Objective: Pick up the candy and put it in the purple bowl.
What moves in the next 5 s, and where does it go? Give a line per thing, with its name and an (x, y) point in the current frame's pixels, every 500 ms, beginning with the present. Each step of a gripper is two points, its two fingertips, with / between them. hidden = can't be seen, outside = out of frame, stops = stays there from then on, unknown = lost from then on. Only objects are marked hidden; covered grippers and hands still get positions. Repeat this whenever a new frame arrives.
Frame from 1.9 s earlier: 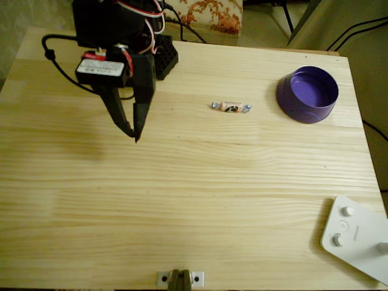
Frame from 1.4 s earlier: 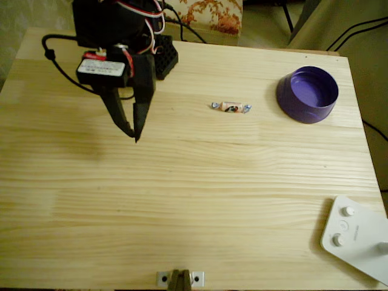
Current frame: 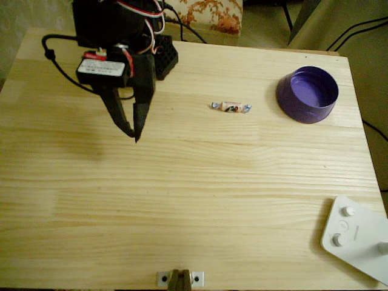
gripper: (134, 140)/(134, 140) (134, 140)/(134, 140) (139, 140)/(139, 140) (147, 138)/(147, 138) (161, 126)/(161, 126) (192, 95)/(192, 95) (253, 72)/(253, 72) (258, 78)/(258, 78) (249, 84)/(249, 84) (246, 80)/(246, 80) (246, 79)/(246, 79)

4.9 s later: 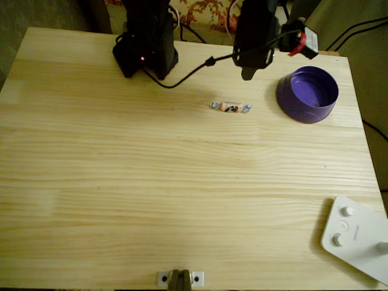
wrapped candy: (232, 107) (232, 107) (232, 107) (232, 107) (232, 107) (232, 107) (232, 107) (232, 107) (234, 105) (237, 106) (254, 98)
gripper: (246, 79)/(246, 79) (246, 85)/(246, 85) (242, 91)/(242, 91) (233, 101)/(233, 101) (227, 95)/(222, 119) (229, 93)/(225, 117) (229, 98)/(226, 121) (229, 99)/(227, 113) (232, 101)/(231, 106) (235, 105)/(234, 110) (252, 100)/(251, 105)

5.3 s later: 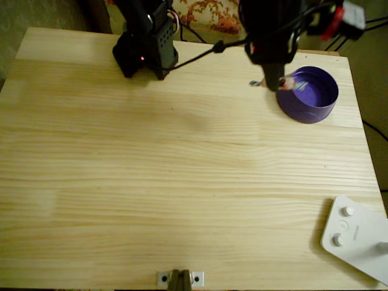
wrapped candy: (278, 84) (320, 49) (332, 47) (326, 70) (321, 78) (314, 99) stops
gripper: (275, 85)/(274, 91) (316, 52)/(315, 58) (329, 49)/(329, 54) (324, 70)/(325, 75) (323, 72)/(323, 77) (317, 72)/(318, 89) (317, 73)/(318, 78) (323, 76)/(323, 76) (270, 99)/(270, 99) (168, 126)/(168, 126) (127, 137)/(127, 137)

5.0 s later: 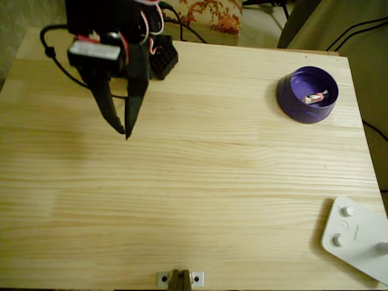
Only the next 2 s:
gripper: (127, 137)/(127, 137) (129, 140)/(129, 140) (129, 140)/(129, 140) (139, 140)/(139, 140) (139, 140)/(139, 140)

